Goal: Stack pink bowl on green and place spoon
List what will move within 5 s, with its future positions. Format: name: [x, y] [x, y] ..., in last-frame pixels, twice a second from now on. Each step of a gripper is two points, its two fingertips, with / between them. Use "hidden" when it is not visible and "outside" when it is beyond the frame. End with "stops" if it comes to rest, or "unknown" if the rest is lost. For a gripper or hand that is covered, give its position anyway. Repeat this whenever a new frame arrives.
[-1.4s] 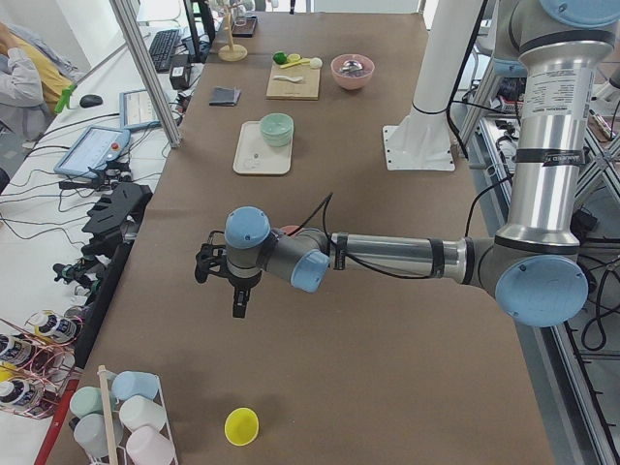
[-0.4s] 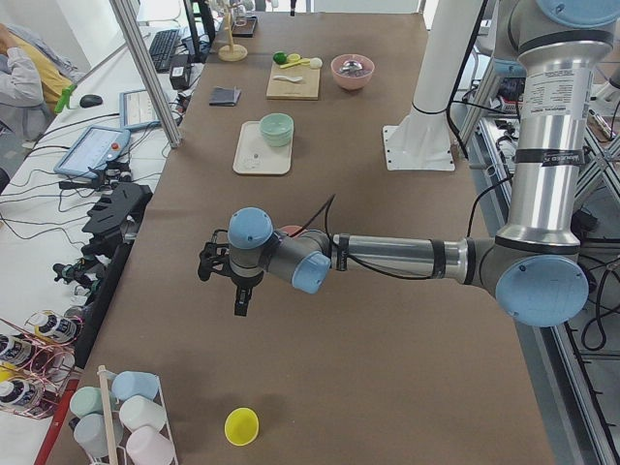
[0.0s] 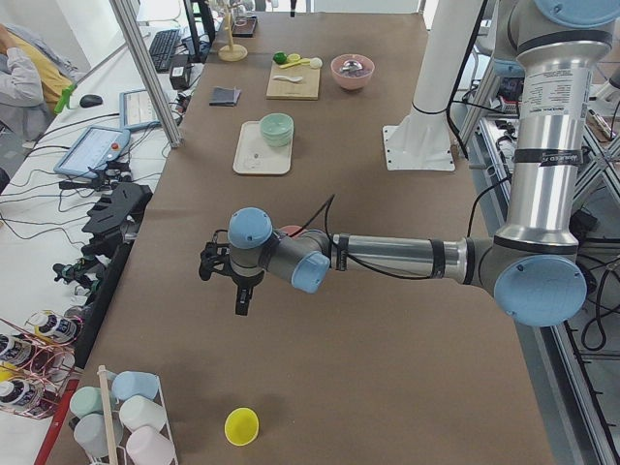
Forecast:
small pink bowl: [292, 244] [292, 244] [292, 244] [292, 244] [292, 244] [292, 244] [292, 244] [291, 236] [289, 224] [281, 178] [271, 123]
robot's left gripper: [244, 308]/[250, 277] [242, 298]/[249, 268] [243, 297]/[249, 268] [247, 299]/[253, 270] [246, 297]/[253, 268] [257, 273]/[263, 247] [276, 268]/[280, 245] [285, 268]/[287, 252] [289, 246]/[289, 245] [270, 172]/[269, 171] [274, 133]/[274, 132]
robot's right gripper: [290, 12]/[290, 4] [291, 13]/[291, 5] [295, 18]/[293, 10] [296, 25]/[293, 18] [291, 43]/[289, 35] [286, 52]/[285, 44] [281, 56]/[280, 47] [280, 57]/[279, 48] [279, 57]/[278, 48] [276, 64]/[277, 55] [278, 72]/[281, 63]

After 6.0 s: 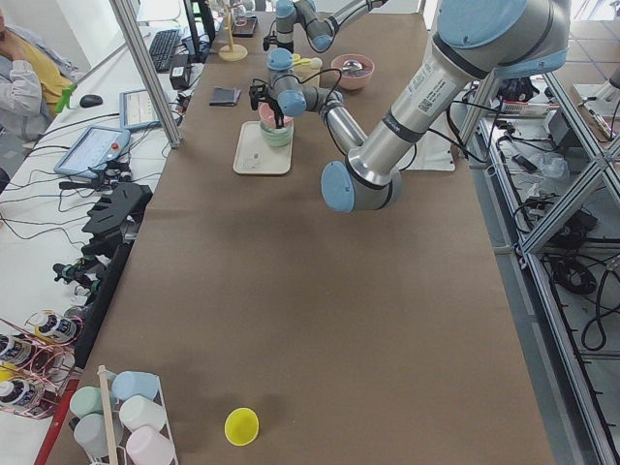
white spoon: hidden hidden [273, 78] [267, 91] [259, 108] [261, 112] [264, 115] stops
robot's left gripper: [278, 128]/[278, 127] [276, 130]/[276, 124] [282, 139]/[281, 120] [291, 170]/[291, 150] [300, 182]/[298, 162] [297, 184]/[295, 164] [269, 208]/[271, 185] [262, 273]/[266, 247] [256, 313]/[254, 283] [253, 314]/[251, 284] [249, 302]/[249, 271]
robot's right gripper: [282, 77]/[285, 68] [283, 76]/[285, 73] [275, 75]/[275, 74] [259, 89]/[260, 89] [256, 110]/[258, 109] [255, 105]/[264, 100] [259, 57]/[266, 50] [271, 27]/[273, 19] [274, 22]/[275, 14] [275, 21]/[276, 13] [280, 21]/[281, 13]

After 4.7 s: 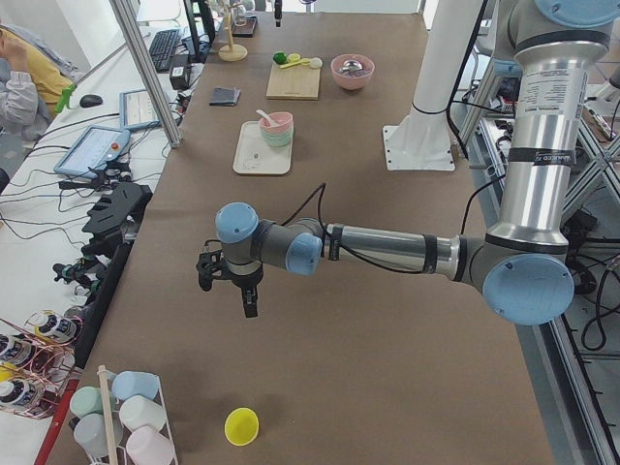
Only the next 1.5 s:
robot's left gripper: [251, 310]/[250, 280] [250, 295]/[250, 264] [249, 283]/[252, 252] [255, 275]/[259, 245]

